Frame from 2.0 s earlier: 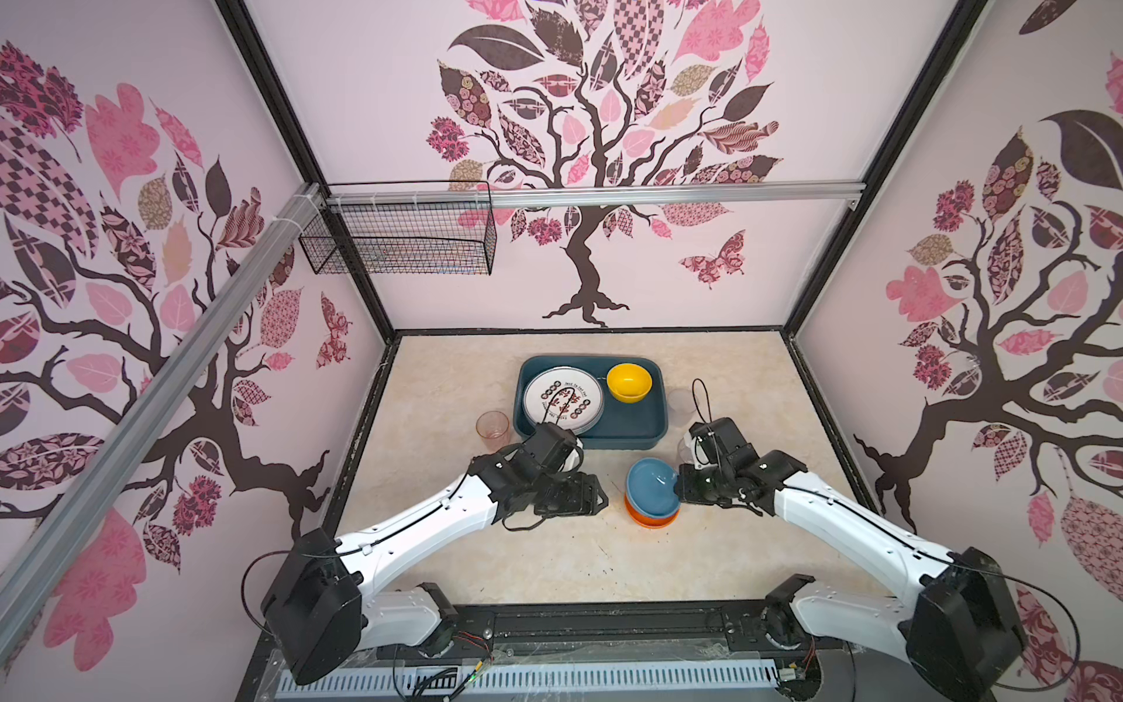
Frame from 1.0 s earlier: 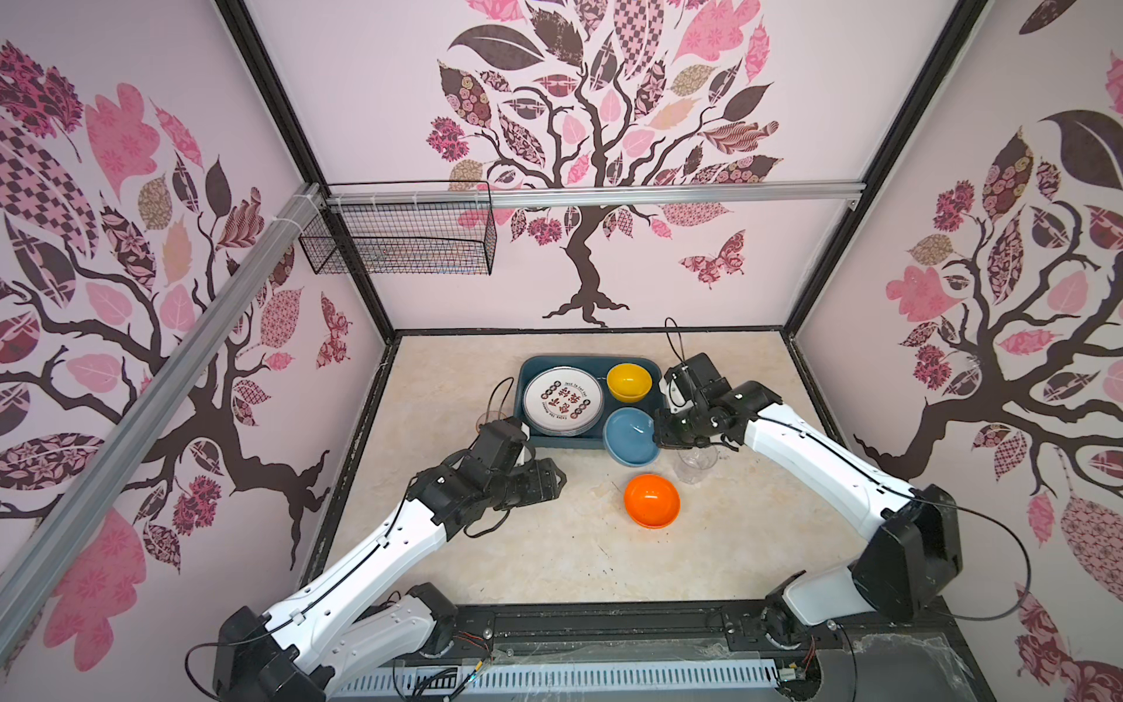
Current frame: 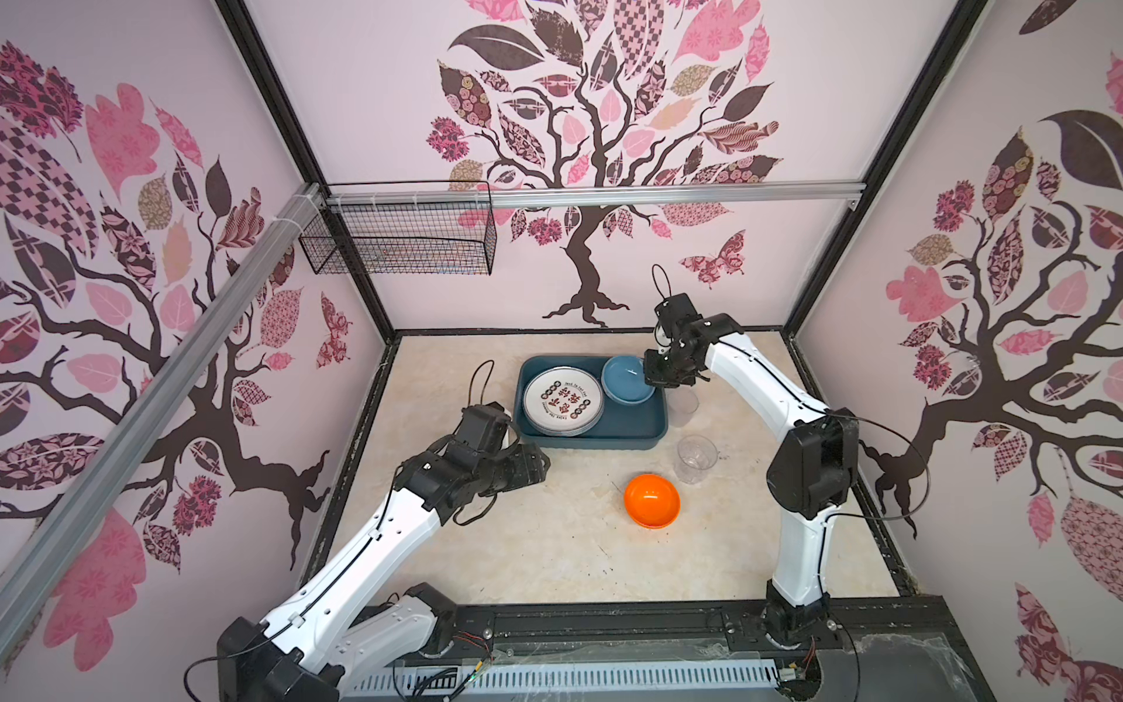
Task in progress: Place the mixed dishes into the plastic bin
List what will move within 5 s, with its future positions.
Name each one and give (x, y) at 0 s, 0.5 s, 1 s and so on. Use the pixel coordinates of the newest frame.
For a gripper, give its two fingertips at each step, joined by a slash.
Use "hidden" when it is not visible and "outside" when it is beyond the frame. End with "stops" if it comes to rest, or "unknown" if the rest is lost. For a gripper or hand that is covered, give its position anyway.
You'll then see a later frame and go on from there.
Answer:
robot's left gripper: (515, 472)/(548, 463) (518, 458)/(551, 449) (518, 454)/(552, 446) (520, 455)/(553, 446) (520, 456)/(553, 447) (520, 459)/(553, 450) (522, 467)/(553, 457) (538, 491)/(567, 484) (561, 497)/(589, 494) (575, 510)/(605, 510) (570, 505)/(601, 505)
robot's right gripper: (650, 382)/(653, 382) (649, 375)/(652, 376) (650, 374)/(653, 374) (651, 376)/(654, 376) (650, 377)/(653, 378) (647, 378)/(656, 379) (652, 372)/(666, 374) (670, 398)/(686, 402) (687, 457)/(706, 464) (687, 495)/(705, 503) (670, 503)/(686, 510)

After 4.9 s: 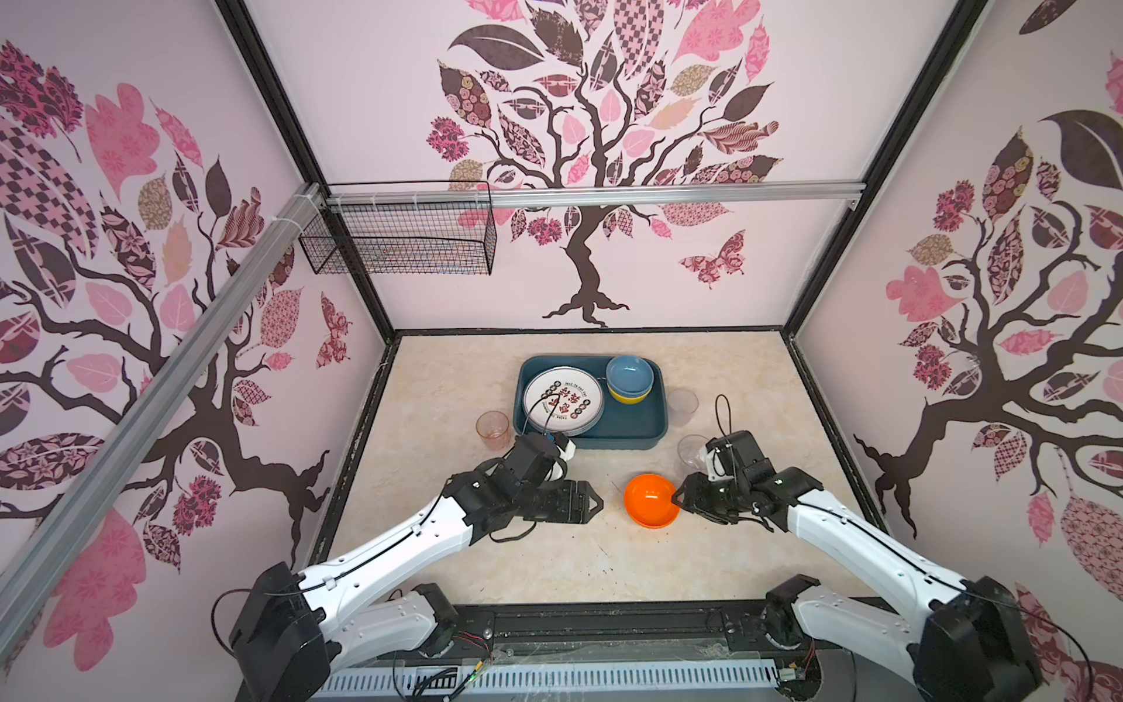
orange bowl: (651, 500) (651, 500) (652, 501) (651, 498) (642, 481) (631, 453) (628, 409) (632, 377) stops
robot's left gripper: (571, 505)/(602, 506) (569, 503)/(600, 504) (569, 503)/(599, 503) (559, 497)/(590, 497) (534, 484)/(565, 478) (523, 488)/(555, 481) (524, 475)/(557, 468) stops
robot's right gripper: (672, 500)/(689, 507) (669, 506)/(679, 510) (671, 506)/(676, 508) (672, 505)/(674, 506) (665, 490)/(668, 490) (652, 457)/(654, 457) (650, 410)/(653, 410) (652, 380)/(655, 380) (651, 369)/(654, 370) stops

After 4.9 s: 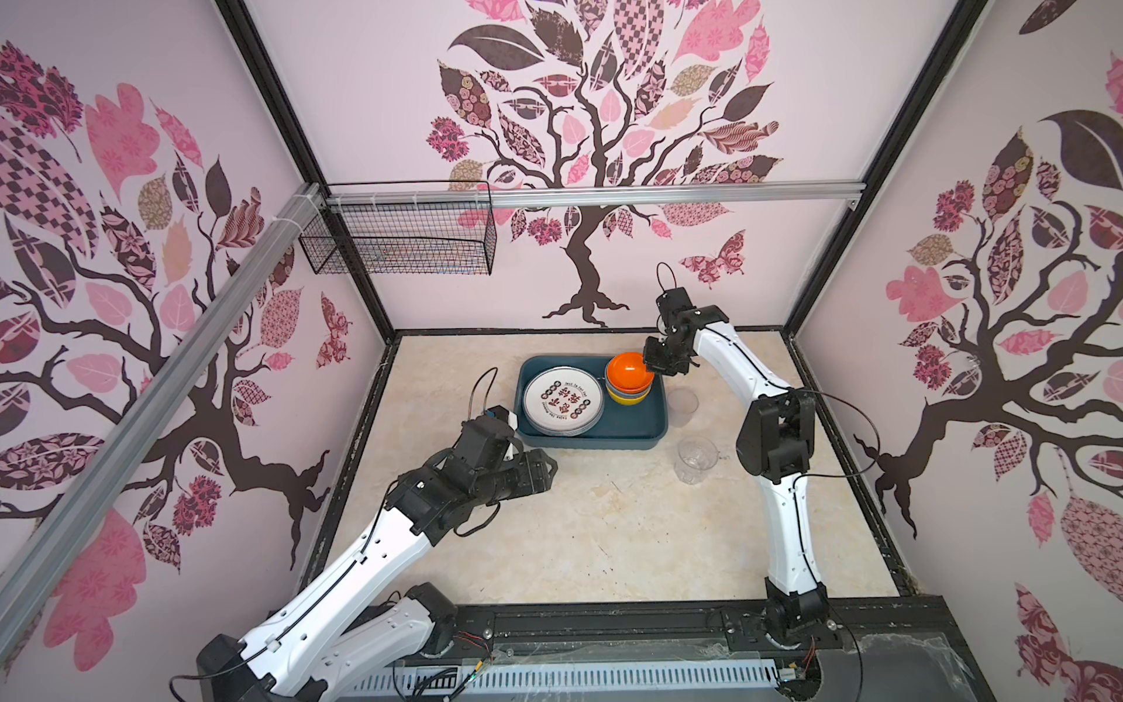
clear plastic cup: (695, 460) (695, 460) (695, 460) (695, 460) (695, 460) (695, 460) (693, 460) (691, 461) (690, 463) (683, 444) (669, 425)
robot's left gripper: (522, 474)/(556, 466) (522, 473)/(555, 465) (525, 476)/(557, 467) (555, 493)/(585, 489) (568, 494)/(598, 492) (571, 493)/(601, 490) (570, 493)/(601, 490) (569, 494)/(599, 491) (557, 487)/(587, 483) (533, 481)/(563, 473) (523, 482)/(554, 473)
robot's right gripper: (646, 369)/(654, 371) (650, 369)/(663, 372) (665, 372)/(682, 376) (693, 416)/(713, 422) (711, 455)/(732, 463) (708, 456)/(726, 464) (706, 464)/(718, 469) (710, 468)/(713, 469) (713, 468)/(715, 469) (702, 448)/(705, 449) (687, 426)/(689, 427)

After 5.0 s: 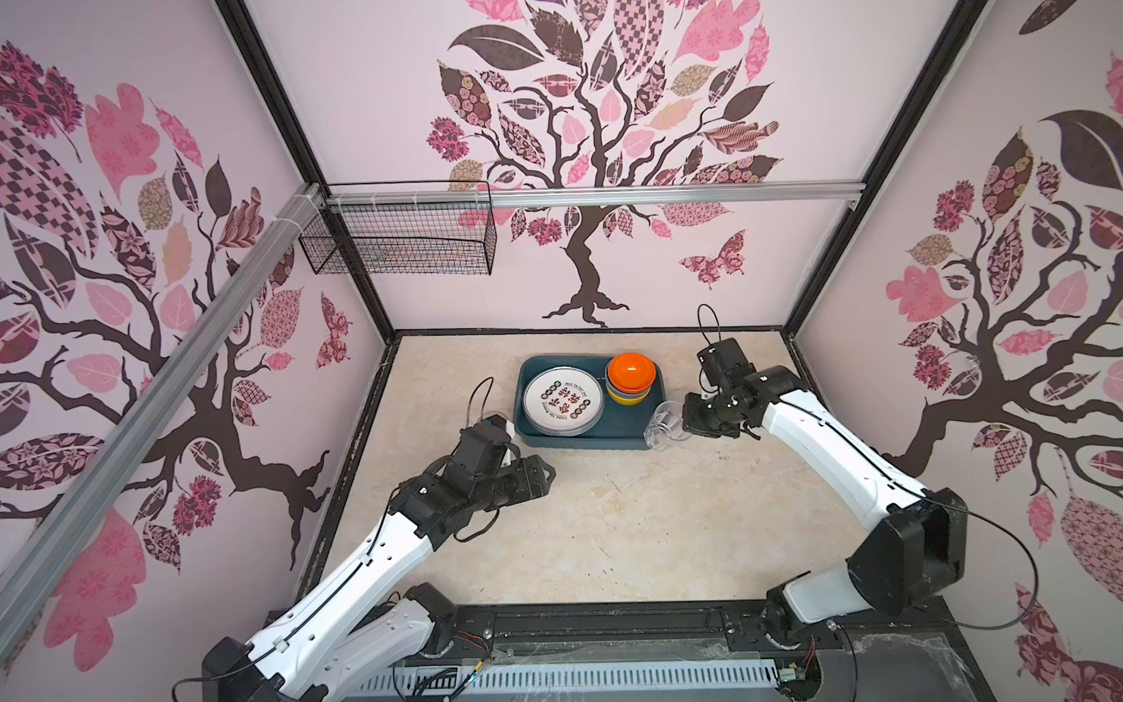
clear plastic cup: (669, 425) (652, 414) (641, 409) (639, 414) stops
robot's left gripper: (523, 482)/(554, 473) (515, 480)/(547, 471) (515, 480)/(546, 470) (515, 480)/(546, 470) (514, 479)/(545, 469) (513, 479)/(544, 468) (507, 482)/(538, 470) (483, 465)/(509, 449) (469, 458)/(490, 444) (466, 442)/(488, 427) (476, 439)/(485, 433)
robot's right gripper: (687, 426)/(689, 427) (668, 413)/(670, 413) (658, 406)/(660, 406) (655, 415)/(657, 415) (651, 419)/(654, 419) (647, 413)/(655, 414) (653, 404)/(665, 406) (646, 425)/(666, 428) (614, 463)/(630, 457) (615, 480)/(628, 471) (620, 485)/(634, 477)

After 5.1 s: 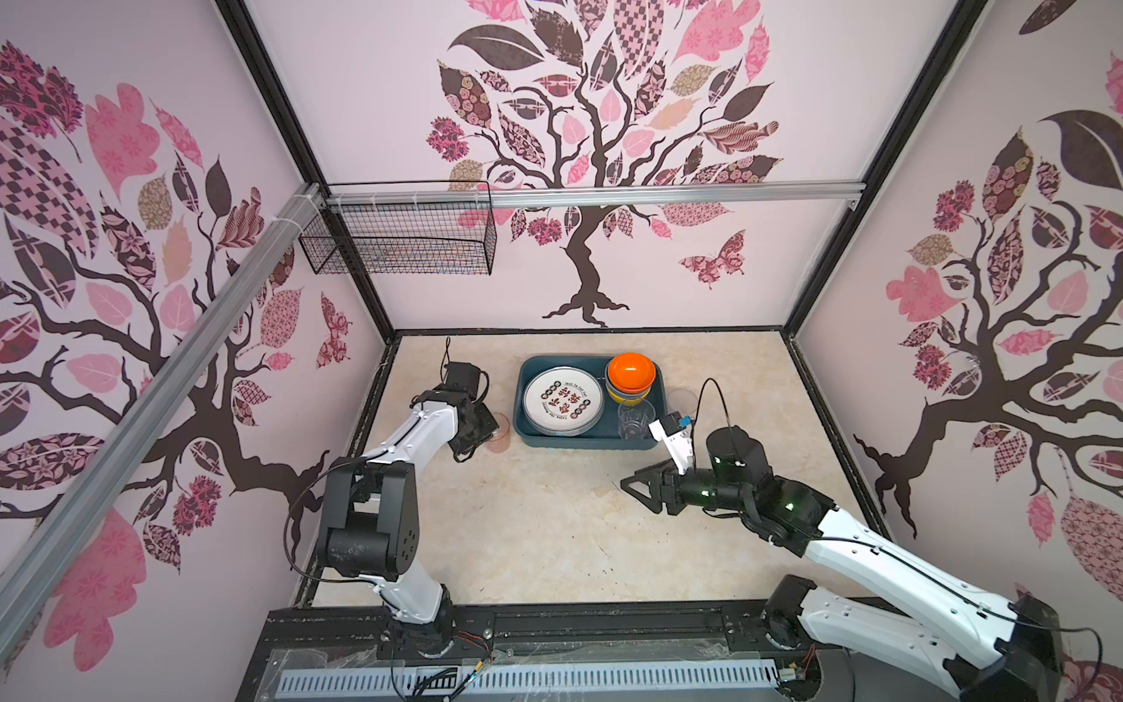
pink translucent cup: (497, 432) (490, 426) (510, 428) (544, 436) (576, 440) (591, 441) (593, 441) (598, 431) (625, 410) (633, 407) (637, 409)
robot's left gripper: (478, 438)/(483, 434) (471, 435)/(473, 434) (483, 430)/(484, 429) (524, 443)/(525, 443) (558, 442)/(559, 442) (572, 441)/(573, 441) (572, 438)/(576, 438) (566, 427)/(578, 425) (536, 434)/(559, 428) (540, 451)/(563, 444) (541, 452)/(564, 445)
robot's right gripper: (621, 485)/(634, 476) (622, 482)/(636, 474) (624, 466)/(642, 461) (617, 443)/(637, 440) (601, 438)/(621, 436) (594, 434)/(611, 433) (603, 433)/(609, 432) (615, 427)/(617, 426) (643, 405)/(645, 406) (656, 394)/(658, 394) (656, 402)/(658, 402)

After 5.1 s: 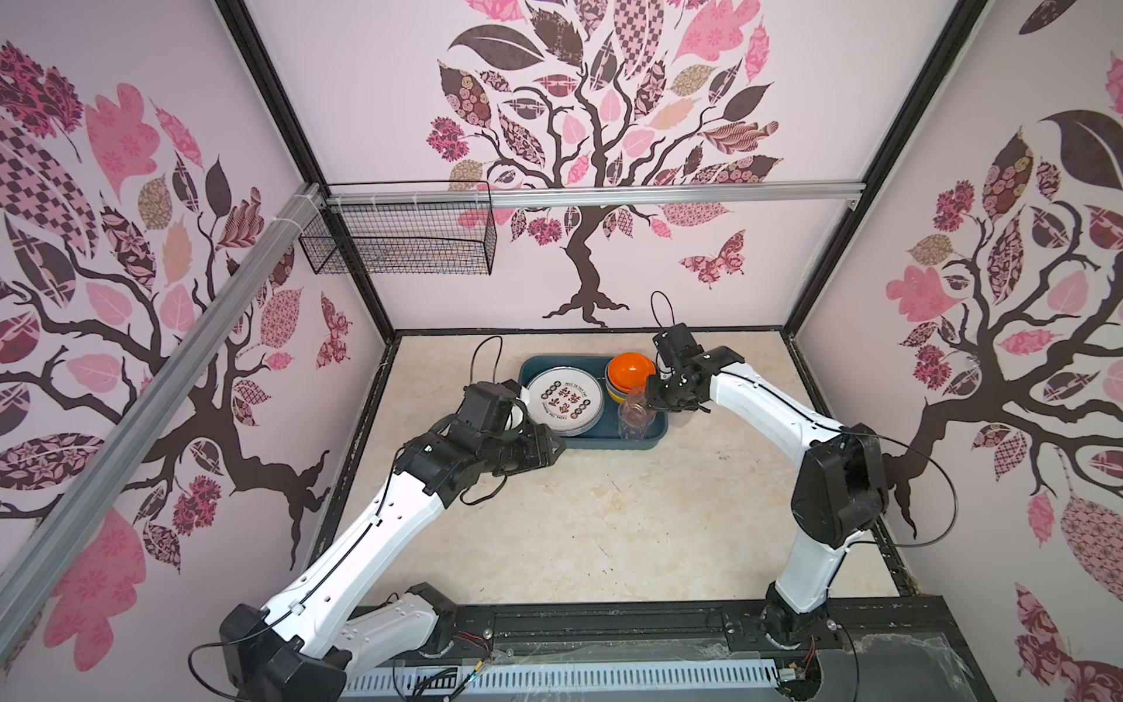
robot's left gripper: (541, 452)/(564, 445) (541, 453)/(564, 447) (541, 456)/(564, 449) (541, 455)/(563, 449) (546, 460)/(570, 452) (571, 460)/(595, 453) (588, 452)/(613, 447) (586, 449)/(612, 445) (585, 448)/(610, 443) (576, 452)/(601, 448) (551, 454)/(576, 448)
robot's right gripper: (656, 403)/(658, 403) (654, 405)/(656, 406) (652, 407)/(657, 408) (648, 400)/(659, 401) (658, 398)/(675, 400) (695, 400)/(712, 407) (693, 403)/(709, 412) (688, 402)/(702, 411) (690, 409)/(697, 413) (698, 416)/(700, 417) (714, 408)/(716, 410)

